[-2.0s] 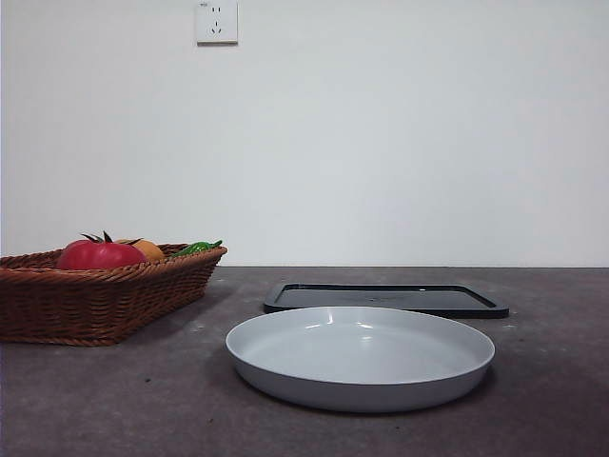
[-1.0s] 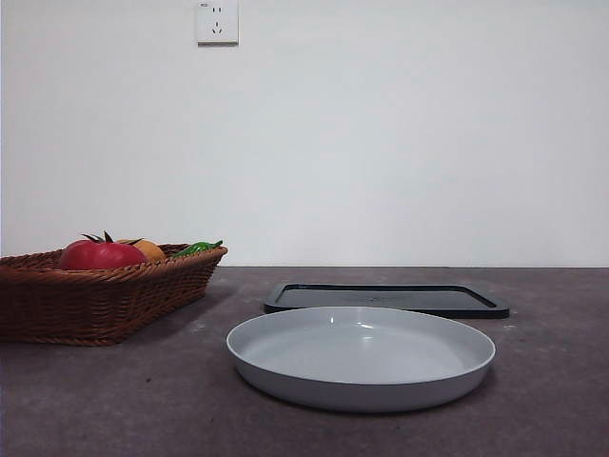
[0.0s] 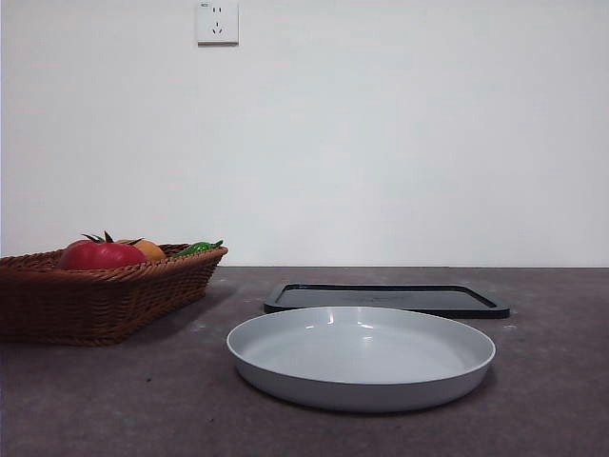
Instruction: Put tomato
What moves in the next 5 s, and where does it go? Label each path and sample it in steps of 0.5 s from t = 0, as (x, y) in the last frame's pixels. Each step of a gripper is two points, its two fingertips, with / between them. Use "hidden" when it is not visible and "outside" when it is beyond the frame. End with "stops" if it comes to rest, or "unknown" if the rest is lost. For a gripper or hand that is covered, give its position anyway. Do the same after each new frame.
red tomato: (104, 276) (104, 276) (104, 276) (104, 276) (104, 276) (105, 276) (106, 276) (104, 275) (130, 167) (234, 145) (339, 252)
left gripper: outside outside (76, 68)/(2, 108) (111, 151)/(41, 170) (128, 215)/(64, 225) (133, 256)/(69, 260) (132, 271)/(71, 272) (131, 270)/(73, 270) (154, 155)/(92, 166) (254, 125)/(194, 153) (363, 240)/(298, 249)

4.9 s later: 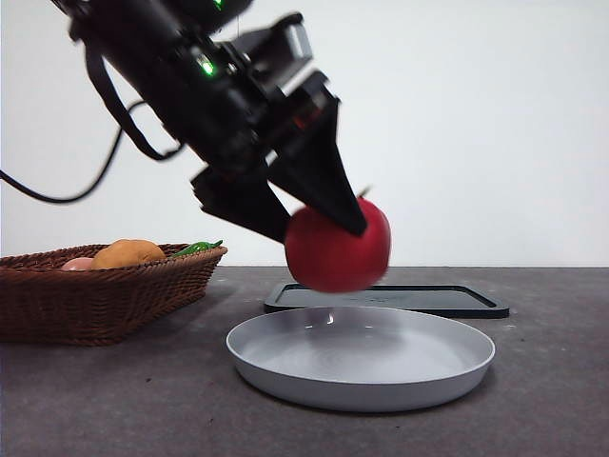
red tomato: (338, 245) (346, 301) (345, 317) (346, 315) (349, 314) (351, 314) (349, 314) (349, 314) (350, 314) (352, 314) (356, 296)
left gripper: (362, 233)/(297, 244) (372, 292)/(306, 290) (384, 305)/(306, 299) (371, 197)/(295, 218) (230, 46)/(163, 92) (98, 0)/(37, 46) (76, 0)/(17, 45) stops
right gripper: outside outside outside outside outside (528, 0)/(587, 28) (485, 12)/(549, 57) (357, 114)/(430, 166) (303, 242)/(385, 257) (300, 317)/(391, 307) (313, 311)/(393, 289)

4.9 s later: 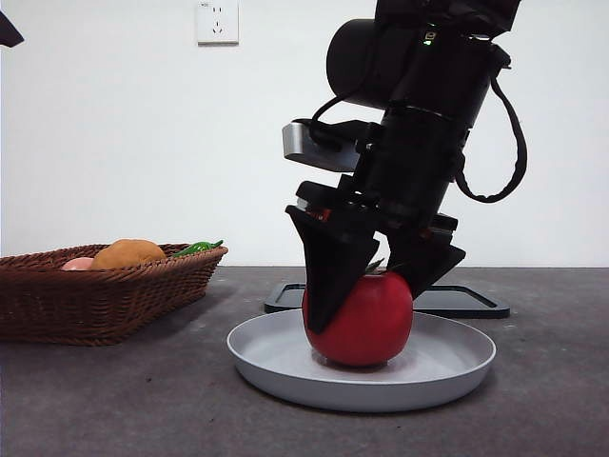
red tomato: (358, 315) (345, 164) (365, 228) (379, 270) stops
right gripper: (314, 330)/(395, 307) (306, 174)/(378, 165) (332, 240)/(394, 227) (349, 282)/(405, 270) (347, 251)/(409, 250) (390, 63)/(462, 93) (489, 24)/(552, 62) (549, 0)/(607, 44) (542, 0)/(599, 41) (523, 0)/(580, 10) outside

